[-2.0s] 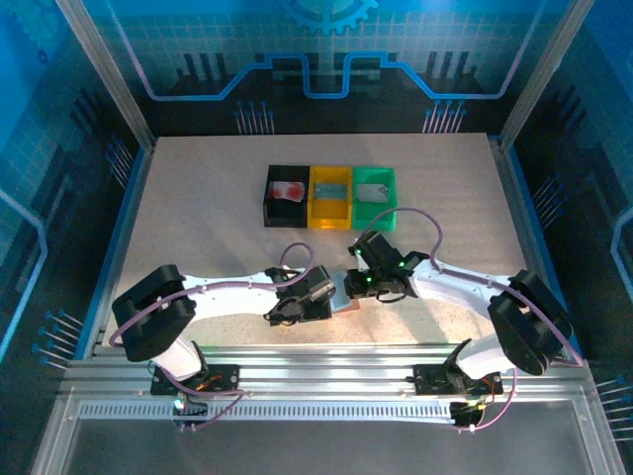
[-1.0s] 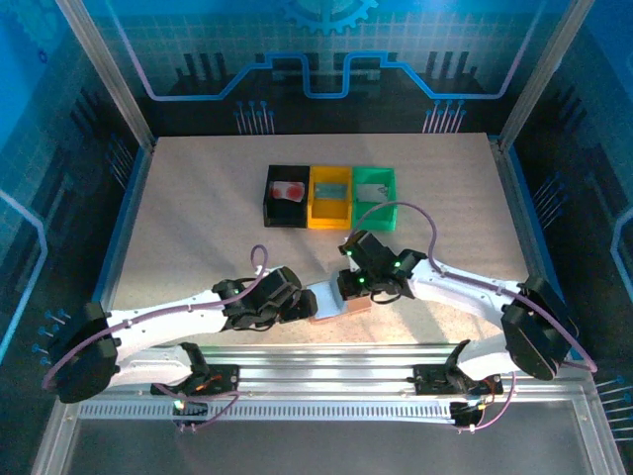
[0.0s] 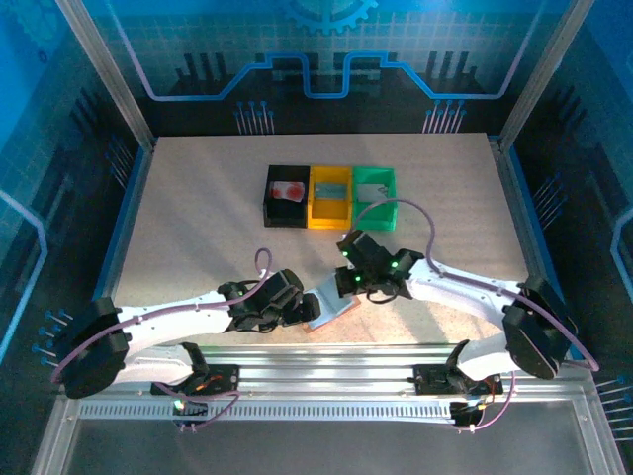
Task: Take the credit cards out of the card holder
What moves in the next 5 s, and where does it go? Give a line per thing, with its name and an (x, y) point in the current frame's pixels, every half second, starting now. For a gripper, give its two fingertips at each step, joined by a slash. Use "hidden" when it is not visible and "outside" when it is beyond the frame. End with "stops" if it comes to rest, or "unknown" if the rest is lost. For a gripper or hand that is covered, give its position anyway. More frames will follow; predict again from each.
brown card holder with clear sleeves: (325, 302) (325, 302) (325, 302) (325, 302) (324, 302) (322, 302) (324, 300) (331, 296) (338, 292) (339, 291) (331, 297)
robot's left gripper: (280, 317)/(313, 310) (282, 318)/(315, 311) (282, 320)/(315, 311) (282, 320)/(315, 308) (282, 320)/(316, 308) (283, 319)/(316, 307) (283, 319)/(316, 307) (295, 307)/(328, 299) (297, 303)/(329, 294) (309, 268)/(337, 260) (289, 282)/(317, 273)
robot's right gripper: (341, 282)/(341, 282) (349, 281)/(355, 280) (337, 292)/(347, 290) (344, 293)/(353, 292) (347, 296)/(349, 296) (345, 297)/(347, 297) (344, 298)/(350, 297) (345, 298)/(350, 298) (348, 295)/(348, 295) (343, 292)/(343, 292) (346, 286)/(346, 286)

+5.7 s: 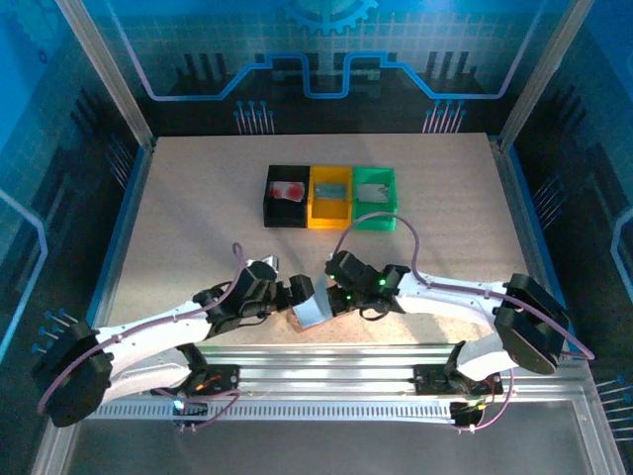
brown card holder with clear sleeves: (320, 305) (342, 291) (355, 283) (357, 283) (358, 282) (358, 282) (358, 281) (361, 277) stops
robot's left gripper: (284, 298)/(310, 287) (278, 298)/(304, 286) (273, 303)/(300, 292) (273, 306)/(300, 295) (274, 307)/(301, 296) (275, 308)/(302, 297) (275, 308)/(302, 297) (275, 309)/(302, 298) (276, 310)/(303, 298) (281, 308)/(309, 297) (283, 311)/(311, 300)
robot's right gripper: (335, 298)/(335, 298) (350, 282)/(350, 282) (354, 284)/(354, 284) (345, 291)/(353, 289) (345, 290)/(364, 284) (347, 293)/(367, 287) (353, 289)/(365, 286) (362, 277)/(375, 275) (378, 269)/(391, 268) (354, 277)/(363, 276) (360, 279)/(368, 278)

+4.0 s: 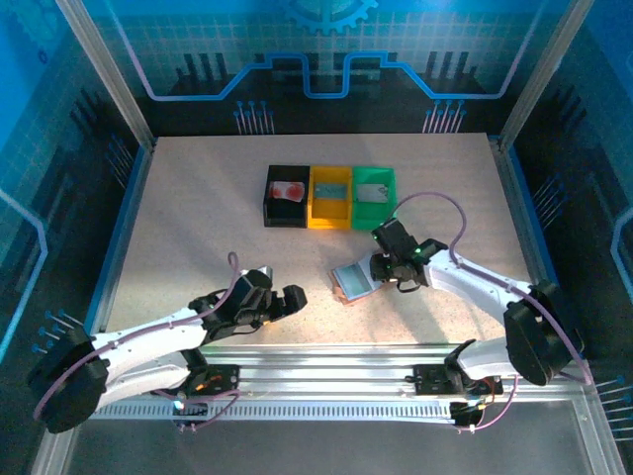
brown card holder with clear sleeves: (362, 276) (362, 276) (362, 276) (357, 282) (350, 288) stops
robot's left gripper: (276, 310)/(303, 299) (281, 308)/(309, 297) (283, 311)/(311, 300) (286, 310)/(314, 299) (288, 310)/(316, 300) (293, 309)/(322, 298) (292, 309)/(325, 301) (292, 309)/(319, 305) stops
robot's right gripper: (378, 269)/(391, 268) (354, 278)/(363, 276) (360, 279)/(368, 278) (358, 285)/(367, 285) (347, 297)/(352, 296) (348, 293)/(352, 293) (349, 290)/(354, 290) (346, 291)/(352, 291) (345, 292)/(350, 292) (343, 292)/(347, 292) (340, 292)/(345, 292)

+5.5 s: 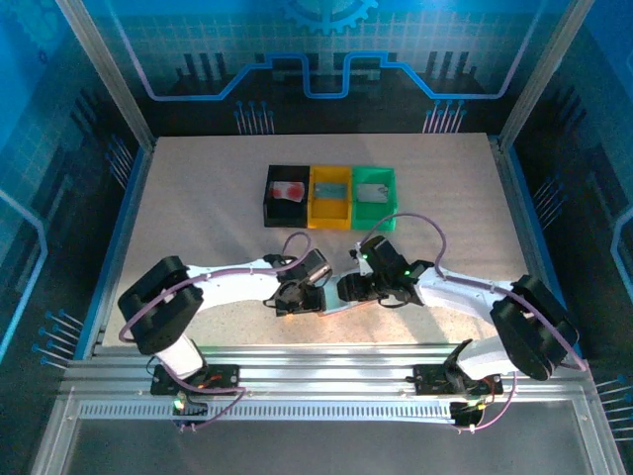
robot's left gripper: (292, 310)/(317, 308) (287, 306)/(312, 303) (275, 308)/(299, 304) (273, 311)/(297, 306) (273, 310)/(297, 306) (275, 311)/(299, 306) (285, 310)/(310, 305) (284, 301)/(307, 295) (265, 304)/(288, 296) stops
robot's right gripper: (341, 291)/(353, 289) (331, 298)/(349, 293) (327, 301)/(347, 294) (327, 300)/(345, 294) (328, 298)/(345, 292) (337, 296)/(353, 293) (337, 295)/(352, 295) (334, 291)/(350, 288) (322, 299)/(338, 293) stops

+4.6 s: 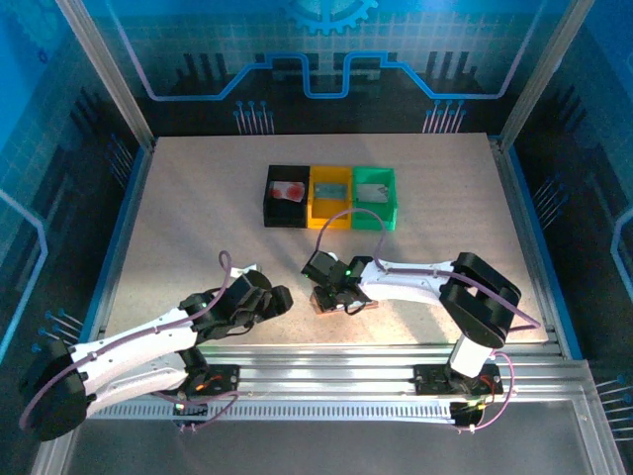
robot's left gripper: (263, 306)/(286, 298) (263, 306)/(286, 298) (262, 308)/(285, 299) (262, 308)/(285, 300) (262, 309)/(286, 301) (262, 310)/(286, 302) (266, 311)/(290, 303) (290, 298)/(316, 291) (305, 290)/(331, 285) (335, 280)/(358, 276) (348, 280)/(368, 275)
robot's right gripper: (325, 299)/(339, 293) (326, 299)/(338, 295) (327, 298)/(335, 295) (334, 293)/(340, 291) (345, 284)/(350, 283) (359, 281)/(364, 281) (368, 280)/(376, 279) (351, 282)/(360, 281) (369, 280)/(375, 280) (375, 278)/(379, 279) (376, 279)/(379, 280)

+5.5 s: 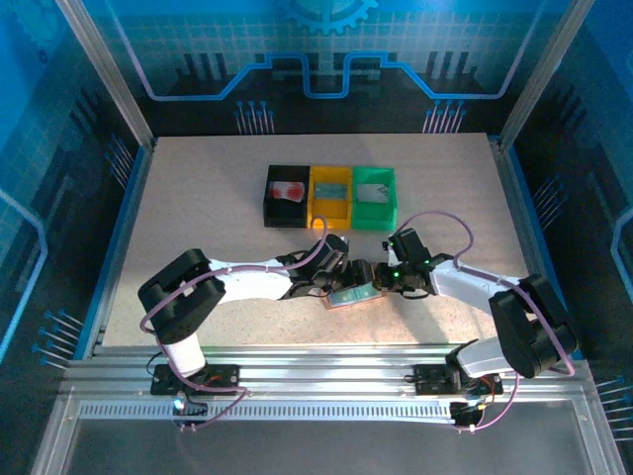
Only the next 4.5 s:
robot's left gripper: (351, 281)/(370, 276) (352, 284)/(369, 279) (351, 285)/(367, 280) (344, 288)/(358, 284) (347, 286)/(360, 282) (348, 287)/(360, 284) (350, 286)/(357, 284) (350, 286)/(354, 284) stops

